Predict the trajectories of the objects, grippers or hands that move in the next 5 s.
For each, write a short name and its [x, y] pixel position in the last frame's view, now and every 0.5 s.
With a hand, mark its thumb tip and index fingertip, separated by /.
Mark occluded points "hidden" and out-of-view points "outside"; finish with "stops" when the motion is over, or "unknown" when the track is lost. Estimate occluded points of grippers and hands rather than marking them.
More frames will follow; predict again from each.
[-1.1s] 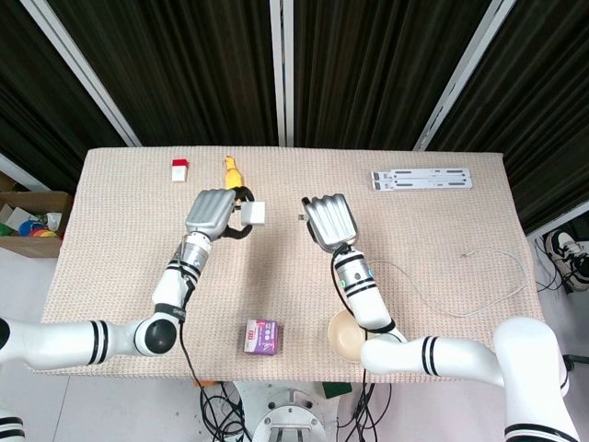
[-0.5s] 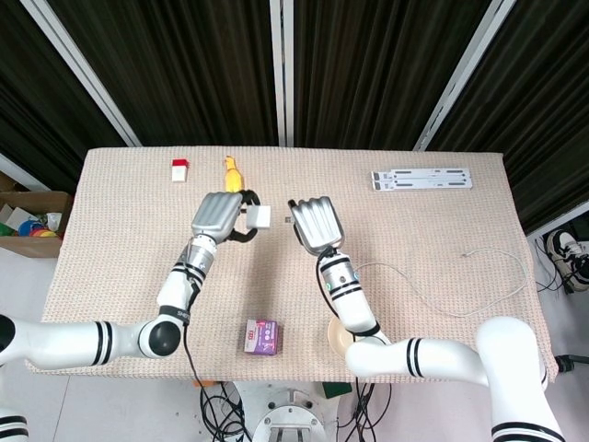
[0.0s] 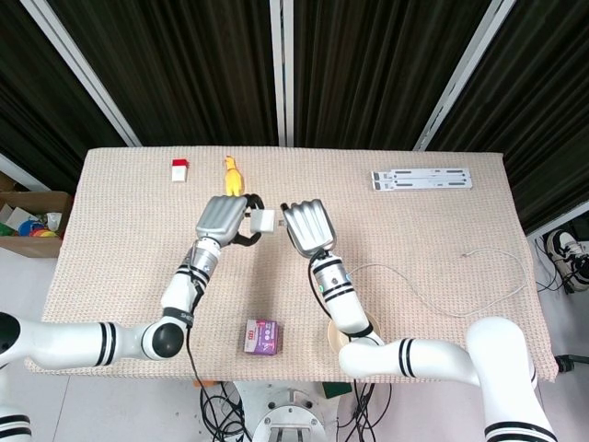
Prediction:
white charger block: [262, 221] [266, 222] [265, 223] [265, 223] [267, 224] [267, 225] [262, 225] [250, 225] [231, 234] [228, 243] [228, 243]
white USB cable: [411, 285] [411, 285] [410, 285] [410, 285] [409, 285] [409, 285] [408, 284] [407, 283] [402, 283] stops
left robot hand: [259, 234]/[261, 207] [262, 236]/[265, 208] [262, 236]/[265, 209] [261, 236]/[266, 209] [263, 237]/[268, 210] [264, 238]/[269, 211] [259, 238]/[264, 211] [247, 239]/[252, 212] [227, 246]/[234, 218] [203, 256]/[208, 213] [97, 263]/[85, 209]
right robot hand: [288, 227]/[283, 206] [287, 227]/[283, 206] [286, 227]/[282, 208] [284, 227]/[281, 209] [284, 228]/[279, 210] [282, 228]/[278, 210] [291, 235]/[283, 202] [316, 244]/[301, 192] [364, 248]/[347, 194] [390, 250]/[382, 190] [456, 260]/[468, 198]

